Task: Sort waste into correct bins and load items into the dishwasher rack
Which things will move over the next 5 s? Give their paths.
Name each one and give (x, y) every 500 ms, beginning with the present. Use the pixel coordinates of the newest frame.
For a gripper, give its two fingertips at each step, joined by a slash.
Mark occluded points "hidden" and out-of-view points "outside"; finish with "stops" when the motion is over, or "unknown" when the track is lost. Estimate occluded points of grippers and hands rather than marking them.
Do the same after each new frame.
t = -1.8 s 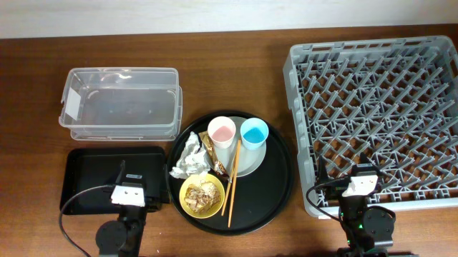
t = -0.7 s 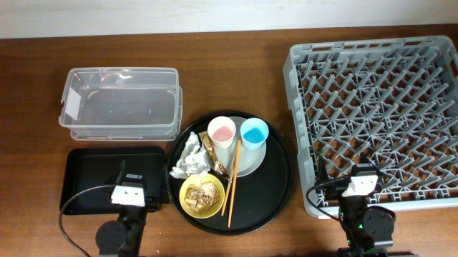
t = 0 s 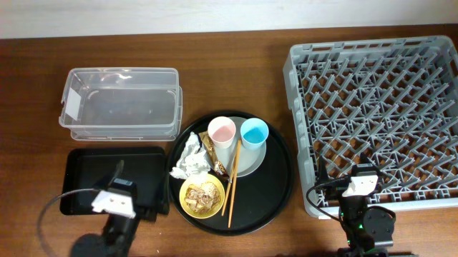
gold foil wrapper: (214, 155) (214, 155) (214, 155) (214, 155) (214, 155) (214, 155) (132, 105) (125, 106) (121, 107) stops
crumpled white napkin: (190, 158) (190, 158) (190, 158) (190, 158) (190, 158) (190, 158) (190, 158) (190, 158) (190, 158) (190, 158) (173, 135)
robot's left gripper: (124, 161)/(166, 169) (157, 145)/(190, 151) (195, 159)/(222, 160) (212, 158)/(226, 158) (213, 160)/(224, 160) (216, 164)/(216, 164) (138, 93)/(138, 93) (124, 108)/(143, 95) (168, 170)/(200, 163) (175, 171)/(204, 166) (188, 168)/(192, 167)

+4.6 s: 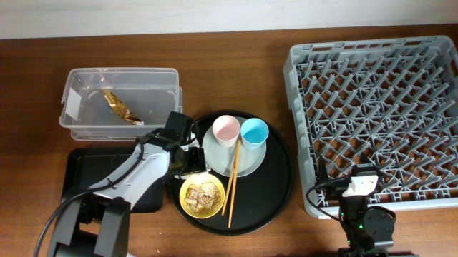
crumpled white napkin: (190, 158) (169, 130) (147, 101) (137, 88) (144, 101) (147, 108) stops
yellow bowl: (202, 196) (202, 196) (202, 196) (202, 196) (202, 196) (202, 196) hidden (202, 196) (204, 194) (195, 178) (195, 178)
food scraps: (202, 196) (202, 196) (202, 196) (202, 196) (202, 196) hidden hidden (202, 196) (204, 195) (195, 180) (195, 180)
pink cup: (226, 131) (226, 131) (226, 131) (226, 131) (226, 131) (226, 131) (226, 131) (226, 131) (226, 131) (235, 130) (235, 130)
blue cup: (254, 133) (254, 133) (254, 133) (254, 133) (254, 133) (254, 133) (254, 133) (254, 133) (254, 133) (262, 141) (262, 141)
robot's left gripper: (177, 171)/(202, 166) (189, 168)/(189, 168) (180, 143)/(180, 143) (135, 88)/(135, 88) (138, 111)/(149, 107) (205, 185)/(205, 185) (206, 210)/(211, 210) (171, 196)/(182, 194) (182, 201)/(185, 201) (167, 185)/(176, 183) (204, 170)/(213, 169)

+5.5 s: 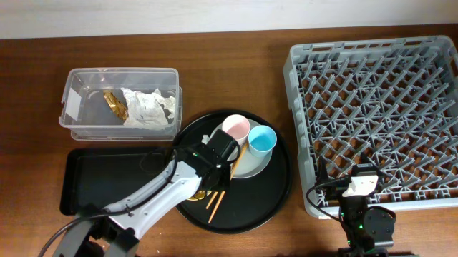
yellow bowl: (195, 178) (196, 174) (171, 167) (145, 159) (119, 151) (129, 153) (177, 163) (196, 181) stops
food scraps: (195, 180) (196, 176) (168, 178) (139, 180) (111, 181) stops
robot's left gripper: (212, 181)/(218, 181) (214, 174)/(214, 174) (148, 145)/(148, 145) (107, 154)/(107, 154) (110, 149)/(110, 149) (105, 144)/(105, 144) (186, 161)/(186, 161) (210, 180)/(210, 180) (200, 180)/(212, 180) (203, 137)/(222, 138) (216, 132)/(234, 133)

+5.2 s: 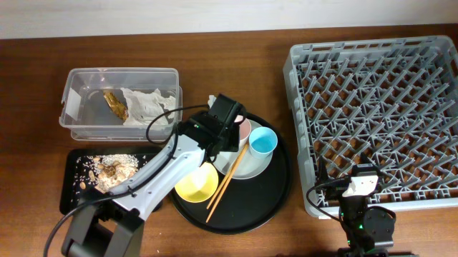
pink cup: (237, 131) (239, 129) (238, 129) (234, 125) (224, 102) (268, 143) (277, 150) (279, 148) (280, 145) (281, 133) (297, 98)
robot's left gripper: (217, 136)/(234, 137) (228, 132)/(232, 132) (218, 117)/(231, 117) (223, 125)/(223, 125) (203, 96)/(203, 96) (256, 134)/(256, 134) (263, 139)/(263, 139) (264, 138)/(264, 138) (269, 141)/(269, 141) (214, 104)/(216, 104) (187, 115)/(190, 115)
robot's right gripper: (322, 156)/(360, 154) (322, 156)/(360, 154) (322, 156)/(360, 154) (322, 156)/(360, 154) (308, 174)/(339, 149) (284, 179)/(288, 140) (283, 174)/(283, 142) (282, 177)/(282, 148) (282, 172)/(282, 149) (281, 169)/(280, 150) (318, 97)/(338, 99)

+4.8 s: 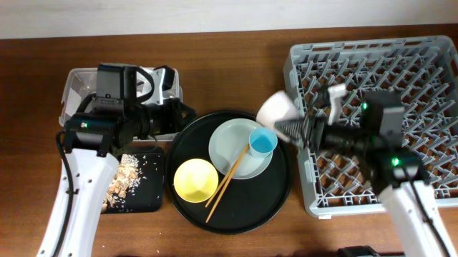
pink cup: (280, 114) (332, 66) (331, 71) (331, 76) (330, 81) (330, 81) (330, 81) (330, 81) hidden hidden (330, 81)
blue cup: (263, 142) (263, 142) (263, 142) (263, 142) (263, 142) (257, 125) (251, 108) (248, 97) (251, 96) (317, 78) (331, 99)
grey plate: (241, 149) (241, 149) (241, 149) (241, 149) (241, 149) (245, 150) (248, 150) stops
wooden chopstick: (227, 176) (227, 176) (227, 176) (227, 176) (227, 176) (230, 174) (233, 172) stops
wooden chopstick: (227, 184) (227, 184) (227, 184) (227, 184) (227, 184) (234, 191) (241, 197) (246, 202) stops
robot's left gripper: (192, 114)/(194, 113) (184, 124)/(187, 124) (188, 126)/(191, 126) (188, 127)/(191, 127) (246, 133)/(260, 135) (254, 138)/(254, 138) (223, 84)/(223, 84) (234, 92)/(234, 92) (239, 95)/(239, 95) (199, 93)/(212, 91) (197, 99)/(210, 97)
robot's right gripper: (278, 124)/(288, 123) (327, 76)/(346, 76) (322, 84)/(352, 84) (301, 91)/(324, 91) (314, 109)/(343, 109) (315, 108)/(344, 109) (303, 102)/(320, 93) (257, 136)/(254, 103) (253, 120)/(250, 100) (318, 96)/(337, 91) (325, 109)/(345, 108)

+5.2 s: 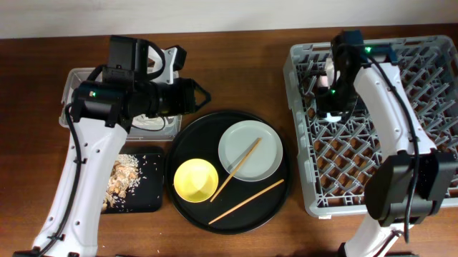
yellow bowl: (196, 181) (196, 181) (196, 181) (196, 181) (196, 180) (270, 144) (324, 126) (332, 134) (327, 137) (329, 143) (335, 158)
blue cup: (330, 112) (318, 117) (318, 115) (318, 115) (318, 115) hidden hidden (318, 115) stops
robot's left gripper: (196, 99)/(210, 97) (195, 99)/(209, 97) (61, 126)/(94, 98) (58, 136)/(90, 105) stops
robot's right gripper: (319, 116)/(338, 115) (305, 117)/(339, 116) (187, 191)/(208, 162) (175, 199)/(181, 192) (179, 193)/(179, 193) (282, 132)/(282, 132) (331, 119)/(331, 119) (338, 124)/(338, 124) (335, 127)/(335, 127) (341, 128)/(339, 134) (369, 113)/(378, 133)

